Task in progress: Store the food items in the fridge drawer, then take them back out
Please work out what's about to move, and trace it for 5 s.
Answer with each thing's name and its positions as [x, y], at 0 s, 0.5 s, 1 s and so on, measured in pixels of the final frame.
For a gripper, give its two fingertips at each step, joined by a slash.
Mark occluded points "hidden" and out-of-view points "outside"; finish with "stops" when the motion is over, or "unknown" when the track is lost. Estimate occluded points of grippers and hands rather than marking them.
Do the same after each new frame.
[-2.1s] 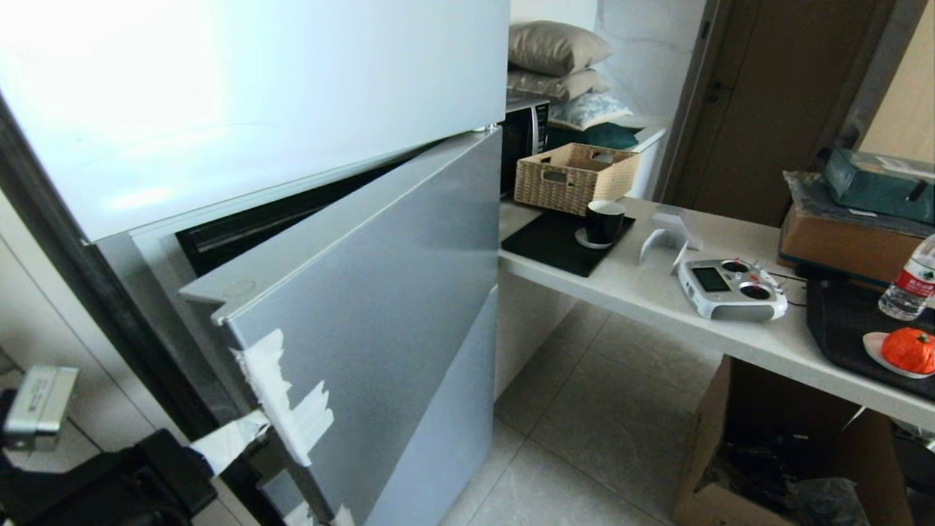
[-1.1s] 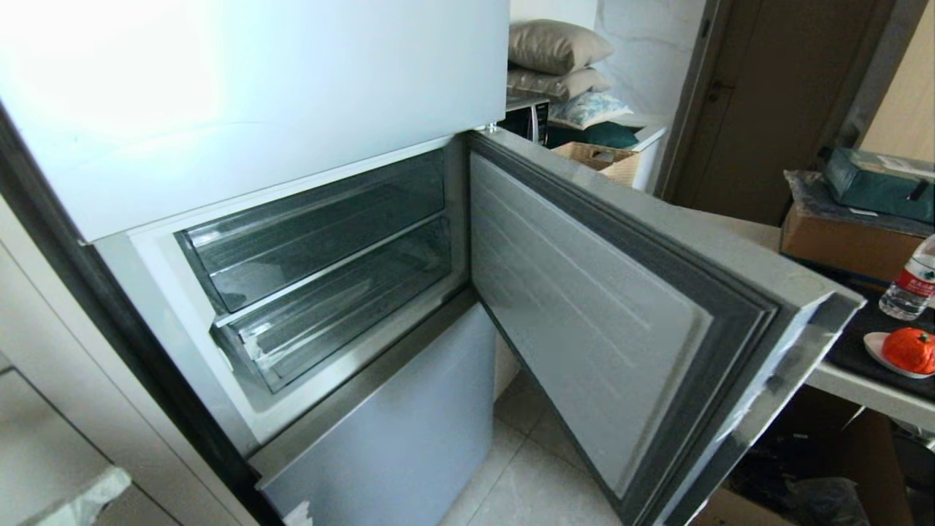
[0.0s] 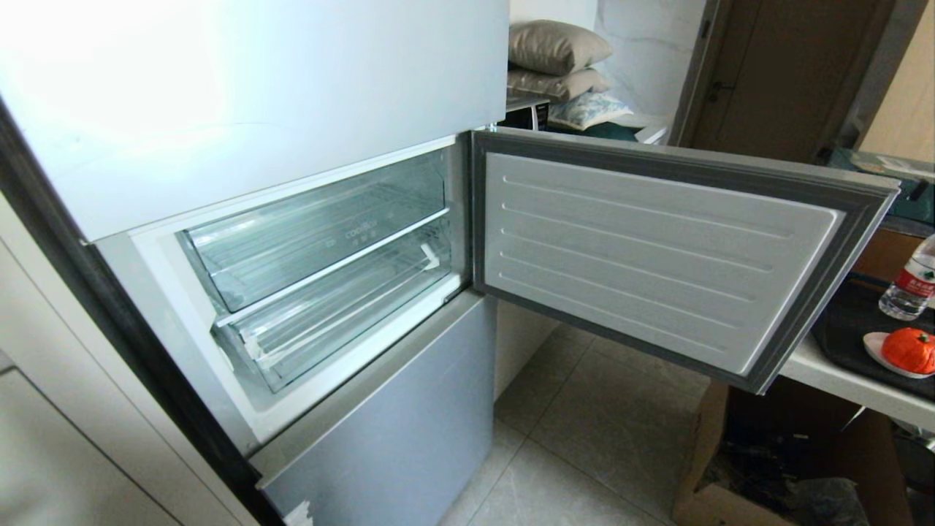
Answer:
silver fridge door: [660, 250] [662, 253] [664, 256] [706, 267] [775, 284] [846, 300] [905, 339] hidden hidden hidden hidden
clear plastic fridge drawer: [339, 302] [339, 302] [339, 302] [382, 298] [455, 290] [539, 285] [676, 306] [775, 330] [808, 339] stops

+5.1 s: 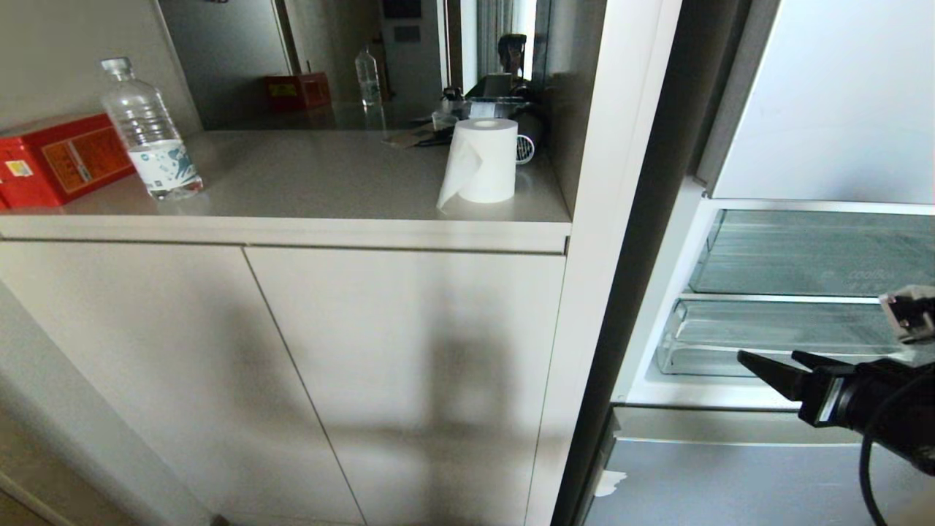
clear plastic fridge drawer: [808, 339] [808, 339] [808, 339] [808, 339] [808, 339] [808, 339] [809, 340] [817, 351] [826, 362] stops
right gripper: [739, 355]/[793, 354] [709, 361]/[771, 362] [684, 352]/[747, 355] [675, 341]/[738, 344] [669, 330]/[732, 333] [673, 330]/[707, 332] [677, 334]/[692, 335] [690, 356]/[703, 357] [713, 386]/[741, 386] [726, 389]/[763, 389] [729, 367]/[755, 367]

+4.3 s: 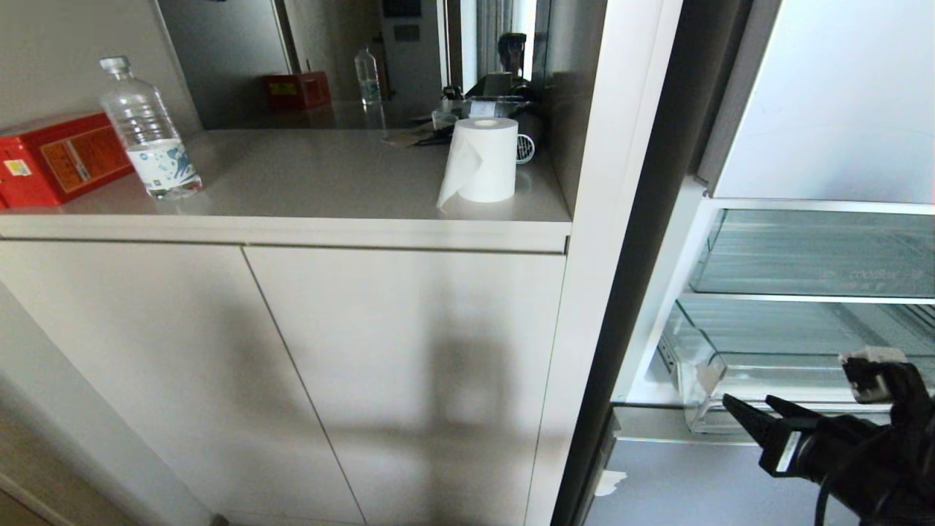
clear plastic fridge drawer: [828, 365] [828, 365] [828, 365] [829, 367] [838, 386] [847, 406] [848, 409] stops
right gripper: [725, 399]/[767, 399] [728, 377]/[759, 377] [731, 356]/[750, 356] [735, 338]/[744, 338] [757, 366]/[766, 365] [780, 394]/[788, 391] [799, 399]/[805, 396] [817, 412]/[822, 409] [835, 432]/[841, 431] [857, 448]/[862, 446] [869, 436]/[875, 435]

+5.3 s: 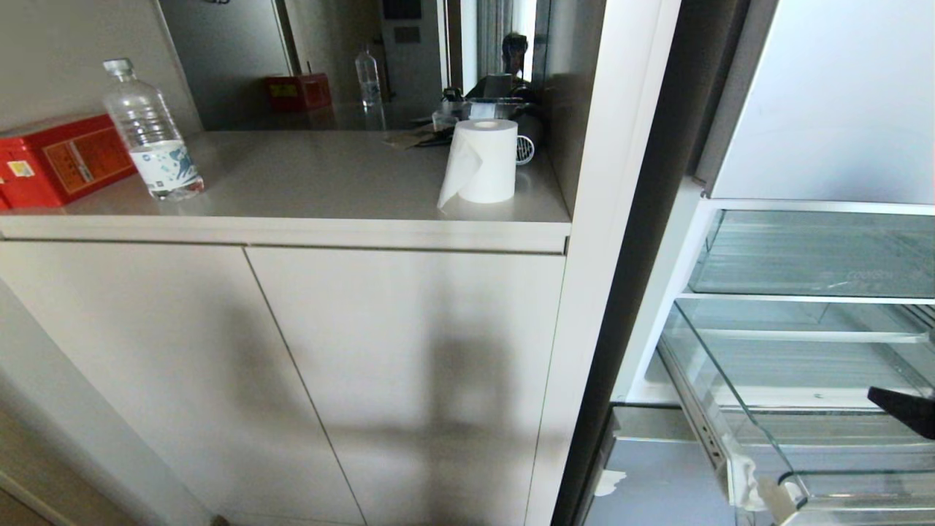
silver fridge door: hidden hidden hidden hidden hidden [921, 337] [865, 302] [774, 284] [648, 257] [603, 250] [600, 250]
clear plastic fridge drawer: [850, 415] [850, 415] [850, 415] [850, 415] [840, 410] [781, 386] [635, 352] [498, 344] [377, 353] [339, 359] [336, 359]

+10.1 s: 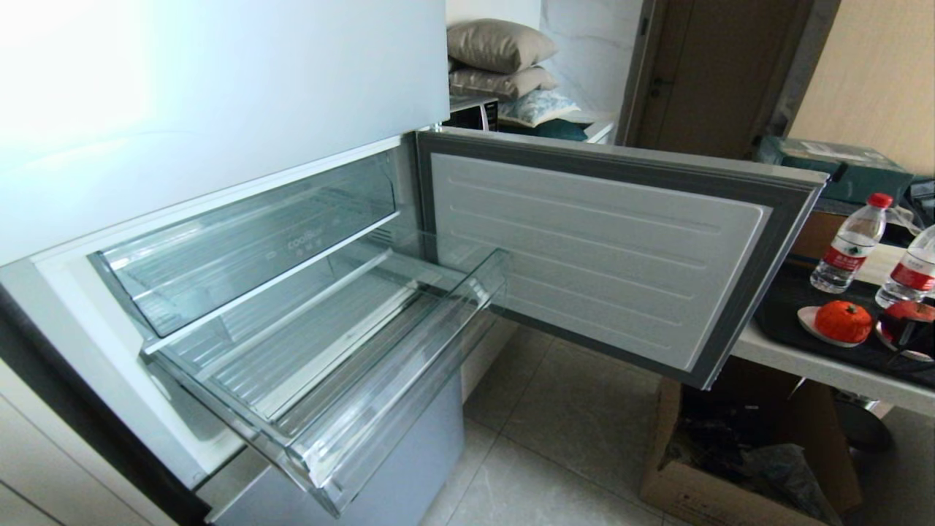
silver fridge door: [600, 250] [600, 250] [600, 250] [600, 250] [600, 250] [600, 250] [600, 250] [664, 259] [776, 286] [868, 302] [898, 304]
clear plastic fridge drawer: [336, 359] [336, 359] [336, 359] [336, 359] [336, 359] [336, 359] [336, 359] [389, 349] [497, 342] [628, 352] [699, 363]
red apple: [907, 324] [931, 311] hidden hidden hidden [928, 522] hidden hidden hidden hidden hidden
right gripper: [881, 320]/[925, 300] [909, 308]/[934, 291] outside outside outside outside outside outside outside outside outside

